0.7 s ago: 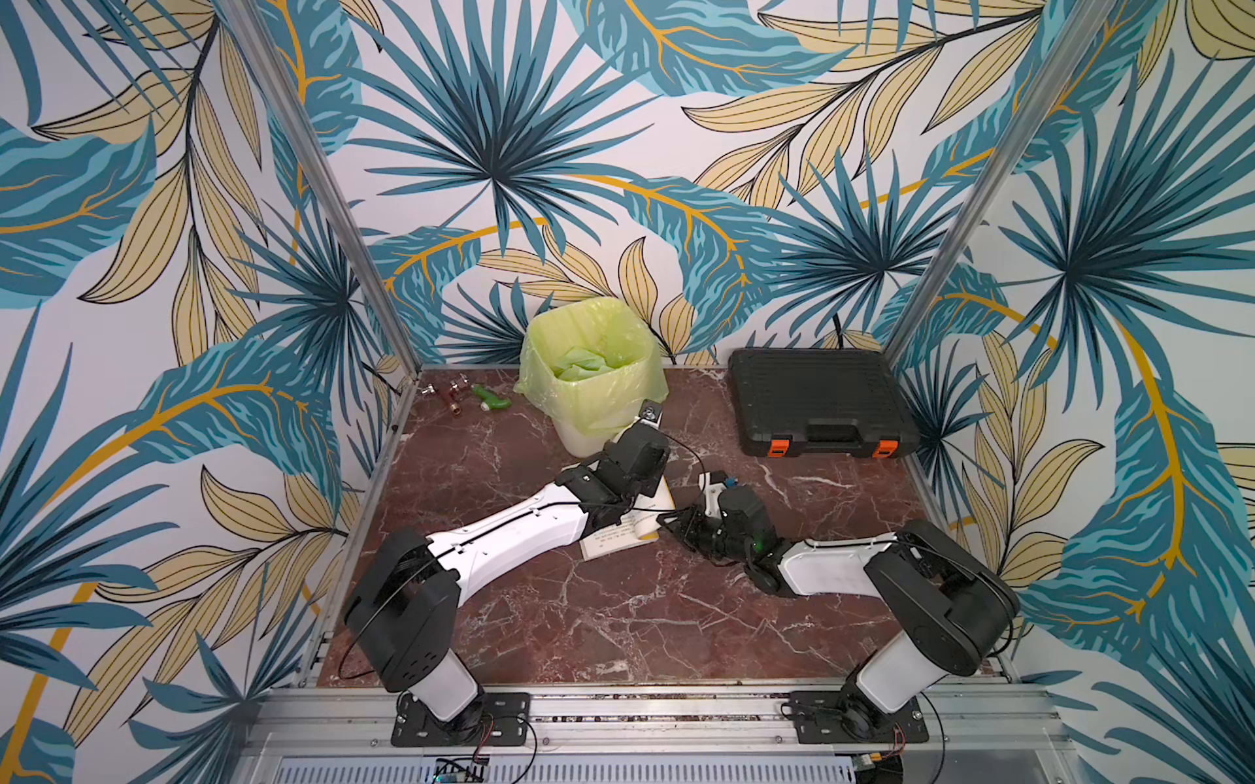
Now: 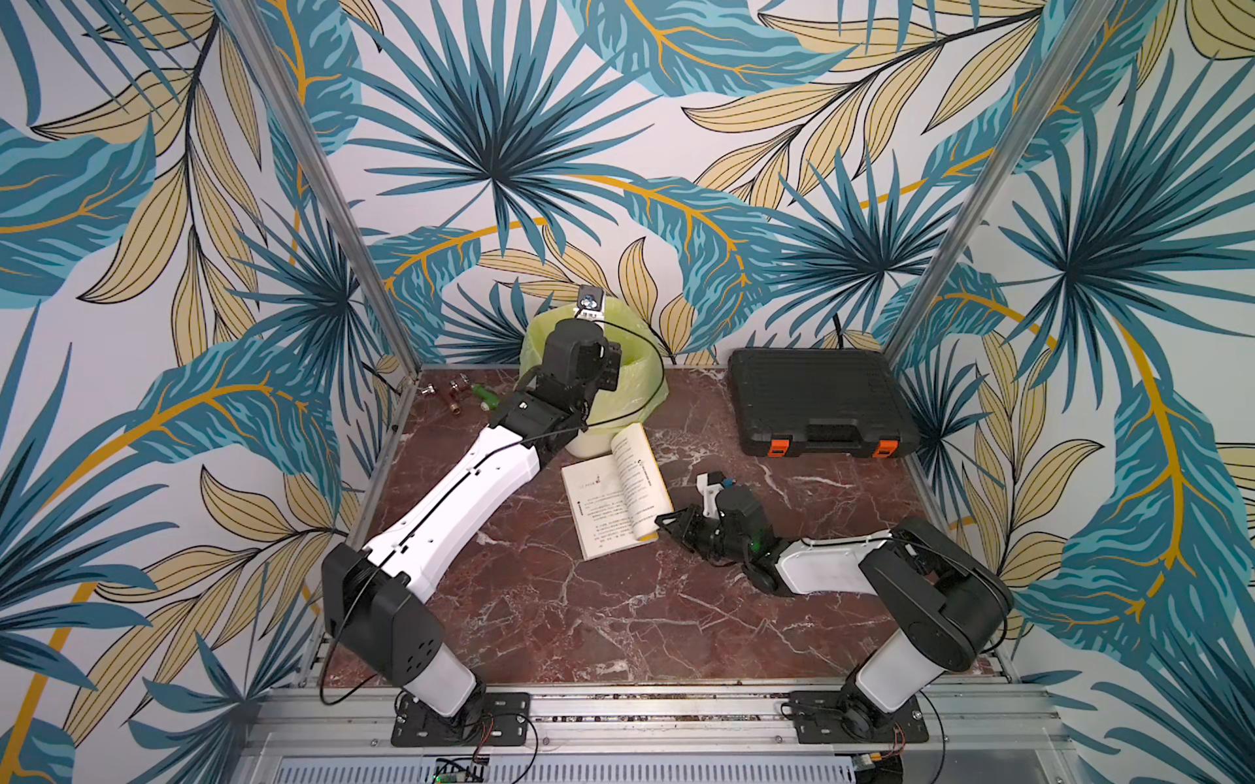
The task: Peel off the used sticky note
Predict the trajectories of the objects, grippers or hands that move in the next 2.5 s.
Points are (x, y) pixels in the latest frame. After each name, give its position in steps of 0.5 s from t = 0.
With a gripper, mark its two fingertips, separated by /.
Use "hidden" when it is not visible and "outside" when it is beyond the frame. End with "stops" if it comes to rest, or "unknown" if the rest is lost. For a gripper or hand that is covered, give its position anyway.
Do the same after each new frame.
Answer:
left gripper: (584, 363)/(590, 365) (570, 364)/(583, 367) (545, 368)/(563, 374) (523, 410)/(540, 414) (502, 452)/(518, 454) (484, 486)/(500, 486)
right gripper: (655, 521)/(659, 514) (658, 520)/(662, 512) (667, 515)/(671, 508) (721, 494)/(731, 489) (776, 472)/(791, 470) (820, 455)/(839, 455)

